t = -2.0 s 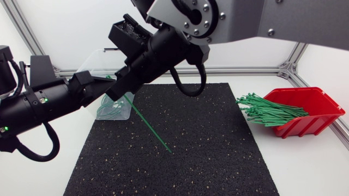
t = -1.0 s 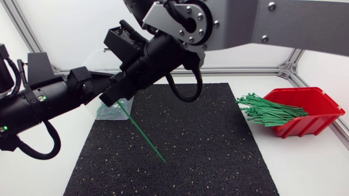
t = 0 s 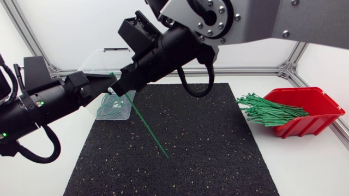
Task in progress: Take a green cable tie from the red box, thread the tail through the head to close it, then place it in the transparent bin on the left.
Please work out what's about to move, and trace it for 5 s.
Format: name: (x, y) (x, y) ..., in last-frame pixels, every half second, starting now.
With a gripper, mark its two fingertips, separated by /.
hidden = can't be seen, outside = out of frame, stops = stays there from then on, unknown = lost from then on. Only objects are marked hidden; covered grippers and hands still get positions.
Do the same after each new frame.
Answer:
green cable tie: (139, 115) (139, 114) (139, 114) (138, 115) (135, 121) (130, 114) (128, 106) (129, 114) (129, 119) stops
robot's left gripper: (115, 81)/(117, 79) (118, 83)/(119, 82) (119, 82)/(120, 81) (119, 82)/(119, 82) (117, 88)/(117, 88) (109, 77)/(109, 77) (110, 53)/(110, 53) (121, 67)/(121, 67) (132, 69)/(132, 69) (136, 71)/(136, 71) (136, 74)/(136, 74)
robot's right gripper: (117, 88)/(118, 88) (117, 88)/(117, 87) (116, 87)/(117, 87) (116, 87)/(117, 87) (121, 86)/(131, 78) (158, 101)/(166, 90) (176, 105)/(185, 91) (170, 104)/(176, 83) (162, 112)/(163, 89) (144, 130)/(137, 110) (129, 152)/(118, 136)

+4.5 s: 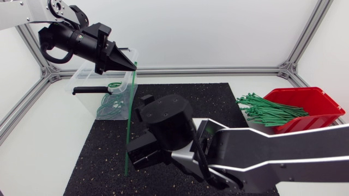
green cable tie: (129, 119) (127, 120) (125, 122) (124, 123) (122, 124) (122, 126) (121, 128) (120, 131) (118, 133) (114, 134) (113, 126)
robot's left gripper: (136, 71)/(136, 71) (136, 74)/(136, 74) (135, 74)/(135, 74) (135, 74)/(135, 74) (135, 75)/(135, 75) (134, 78)/(134, 78) (129, 83)/(129, 83) (128, 84)/(128, 84) (128, 84)/(128, 84) (123, 89)/(123, 89) (119, 79)/(119, 79)
robot's right gripper: (144, 130)/(137, 110) (129, 152)/(118, 136) (120, 154)/(113, 146) (111, 153)/(107, 148) (106, 157)/(102, 153) (106, 157)/(103, 154) (105, 156)/(101, 153) (101, 156)/(98, 154) (102, 158)/(101, 158) (99, 153)/(99, 153) (97, 145)/(97, 145)

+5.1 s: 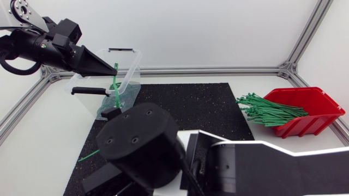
green cable tie: (113, 124) (121, 113) (129, 102) (142, 99) (158, 101) (162, 108) (164, 110) (166, 115) (166, 116) stops
robot's left gripper: (116, 75)/(116, 75) (111, 60)/(111, 60) (116, 62)/(116, 62) (133, 70)/(133, 70) (143, 83)/(143, 83) (146, 91)/(146, 91) (148, 93)/(148, 93) (150, 95)/(150, 95) (152, 98)/(152, 98) (154, 103)/(154, 103) (151, 101)/(151, 101)
robot's right gripper: (101, 146)/(101, 146) (115, 129)/(115, 129) (127, 134)/(127, 134) (135, 118)/(135, 118) (154, 98)/(154, 98) (155, 104)/(155, 104) (158, 113)/(158, 113) (165, 121)/(165, 121) (167, 118)/(167, 118) (158, 119)/(158, 119) (157, 119)/(157, 119)

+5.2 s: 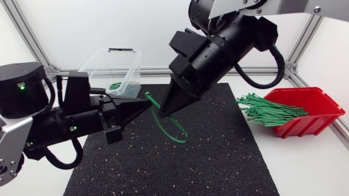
robot's right gripper: (157, 119)/(157, 119) (157, 118)/(157, 118) (157, 118)/(157, 118) (159, 119)/(159, 119) (151, 119)/(151, 119) (151, 117)/(151, 117) (150, 113)/(150, 113) stops

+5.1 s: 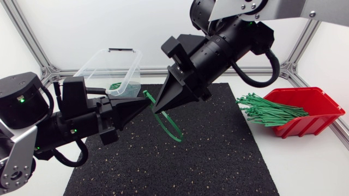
green cable tie: (164, 117) (166, 119) (165, 114) (165, 117) (165, 119) (165, 122) (164, 127) (164, 133) stops
robot's left gripper: (151, 102)/(151, 102) (156, 105)/(156, 105) (154, 99)/(154, 99) (157, 105)/(157, 105) (159, 110)/(159, 110) (156, 110)/(156, 110) (155, 116)/(155, 116) (157, 121)/(157, 121) stops
robot's right gripper: (151, 113)/(151, 113) (149, 112)/(149, 112) (149, 112)/(149, 112) (149, 111)/(149, 111) (149, 113)/(149, 113) (145, 108)/(168, 120) (141, 89)/(167, 104) (130, 101)/(158, 112) (137, 108)/(156, 114) (140, 111)/(147, 113) (141, 113)/(143, 114)

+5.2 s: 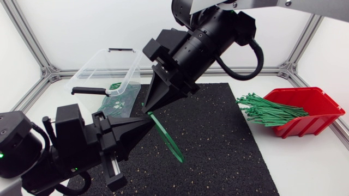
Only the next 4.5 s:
green cable tie: (165, 134) (165, 135) (165, 137) (163, 136) (151, 126) (124, 81) (102, 47) (100, 53) (105, 84) (112, 106)
robot's left gripper: (156, 121)/(156, 121) (164, 130)/(164, 130) (166, 133)/(166, 133) (159, 129)/(159, 129) (152, 130)/(152, 130) (111, 66)/(111, 66) (92, 36)/(92, 36) (92, 43)/(93, 43) (83, 45)/(102, 53) (58, 26)/(88, 36)
robot's right gripper: (141, 114)/(142, 114) (143, 118)/(143, 118) (142, 120)/(142, 120) (137, 119)/(143, 120) (140, 105)/(166, 110) (163, 93)/(188, 94) (183, 82)/(207, 78) (194, 86)/(218, 78) (196, 86)/(221, 75) (225, 64)/(253, 53)

